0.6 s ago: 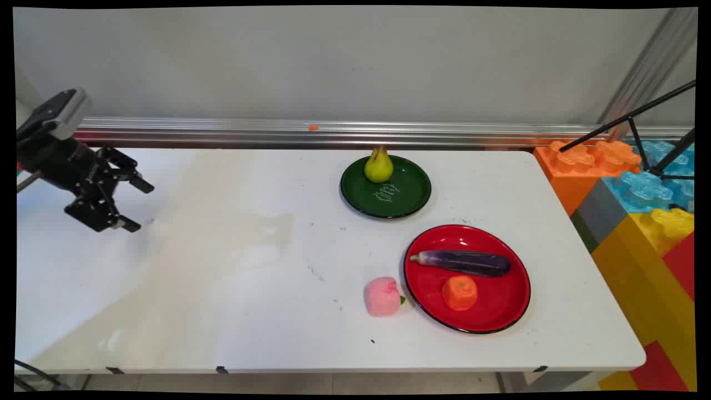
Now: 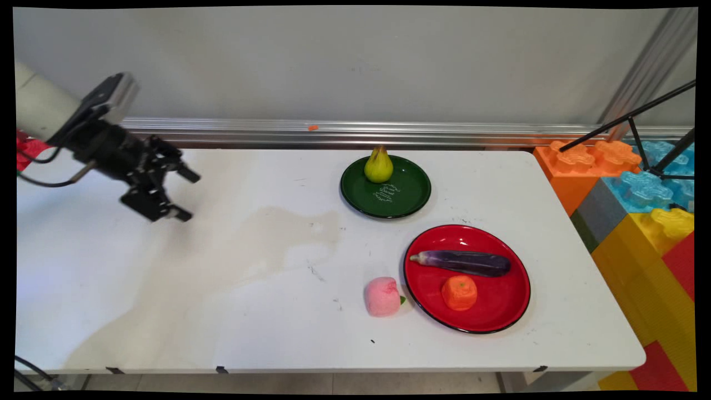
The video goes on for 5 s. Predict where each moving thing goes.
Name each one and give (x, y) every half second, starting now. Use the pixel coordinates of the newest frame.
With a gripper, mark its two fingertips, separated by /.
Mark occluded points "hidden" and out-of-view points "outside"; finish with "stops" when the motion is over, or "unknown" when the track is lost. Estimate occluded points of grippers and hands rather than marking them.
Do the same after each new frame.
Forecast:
purple eggplant: (463, 262) (463, 262) (463, 262) (463, 262) (463, 262) (463, 262) (463, 262) (463, 262) (465, 259) (471, 249) (477, 239)
black robot gripper: (198, 179)/(189, 217) (266, 168)/(263, 206) (334, 157)/(338, 194) (367, 176)/(371, 214) (400, 196)/(404, 234) (426, 214)/(430, 253) (433, 224)/(436, 263) (438, 232)/(441, 269) (442, 237)/(445, 268) (447, 232)/(449, 256) (451, 227)/(453, 244)

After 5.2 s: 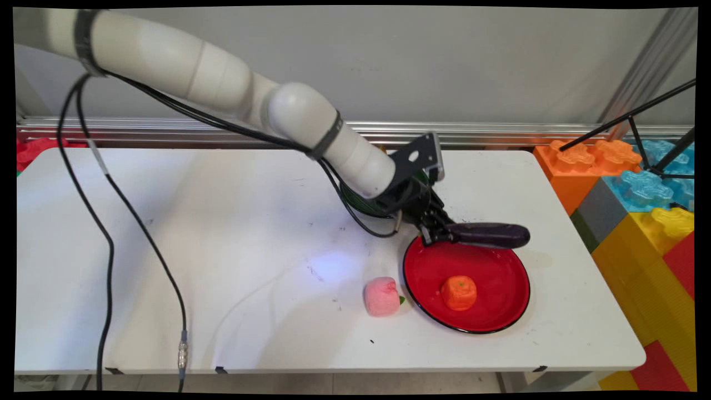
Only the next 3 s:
purple eggplant: (480, 234) (463, 218) (442, 204) (401, 209) (368, 223) (342, 236) (339, 243)
black robot gripper: (453, 226)/(454, 239) (434, 209)/(436, 223) (410, 196)/(412, 210) (369, 200)/(369, 214) (341, 213)/(339, 227) (318, 226)/(315, 239) (318, 233)/(315, 247)

